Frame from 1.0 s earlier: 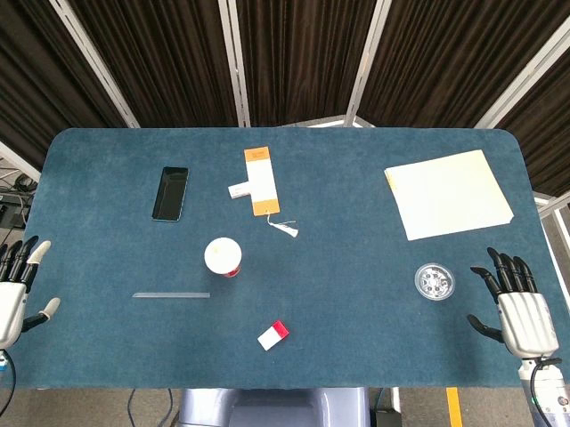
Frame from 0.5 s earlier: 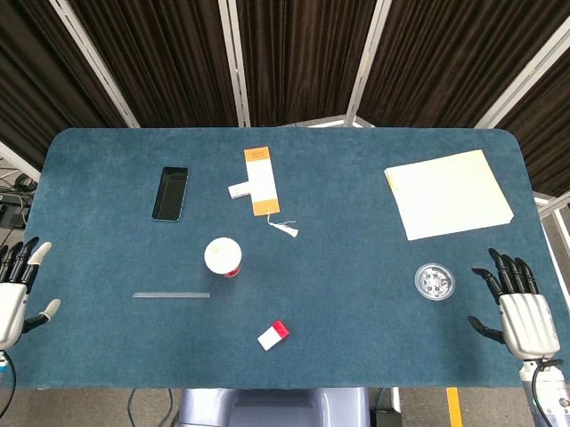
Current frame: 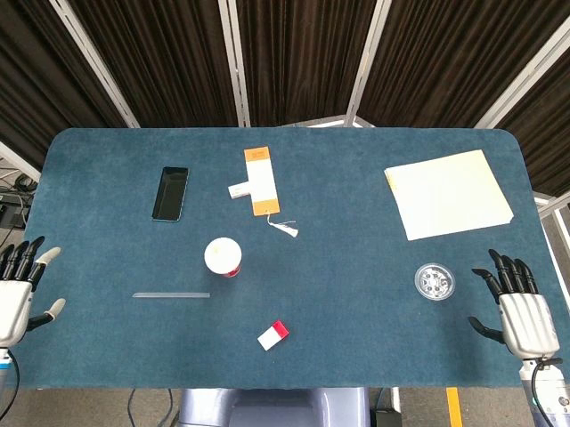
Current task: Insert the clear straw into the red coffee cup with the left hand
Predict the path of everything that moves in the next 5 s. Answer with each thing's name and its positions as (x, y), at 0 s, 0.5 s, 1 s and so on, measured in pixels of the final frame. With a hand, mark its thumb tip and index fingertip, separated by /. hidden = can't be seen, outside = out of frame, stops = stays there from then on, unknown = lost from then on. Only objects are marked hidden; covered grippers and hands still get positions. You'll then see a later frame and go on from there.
clear straw: (171, 295) (171, 295) (171, 295) (171, 295) (172, 294) (173, 292) (178, 289) (194, 270) (215, 243) (231, 238) (225, 238)
left robot hand: (62, 301)/(59, 249) (101, 294)/(103, 270) (136, 296)/(139, 279) (163, 302)/(166, 288) (174, 296)/(175, 288) (177, 295)/(178, 288) (181, 292)/(183, 285) (191, 273)/(192, 265) (217, 248)/(216, 239) (233, 242)/(233, 232) (225, 241)/(226, 232)

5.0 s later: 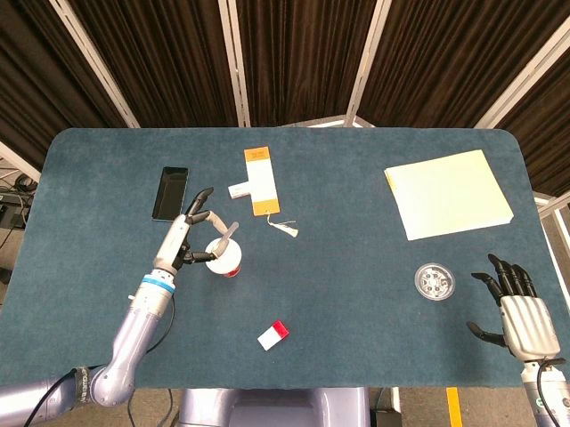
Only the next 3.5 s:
clear straw: (225, 238) (224, 238) (223, 241) (219, 247) (217, 250) stops
left robot hand: (225, 241)/(226, 232) (224, 241)/(224, 233) (224, 244)/(223, 236) (220, 247)/(221, 230) (213, 248)/(215, 217) (203, 247)/(204, 209) (119, 271)/(126, 220) (77, 292)/(74, 238)

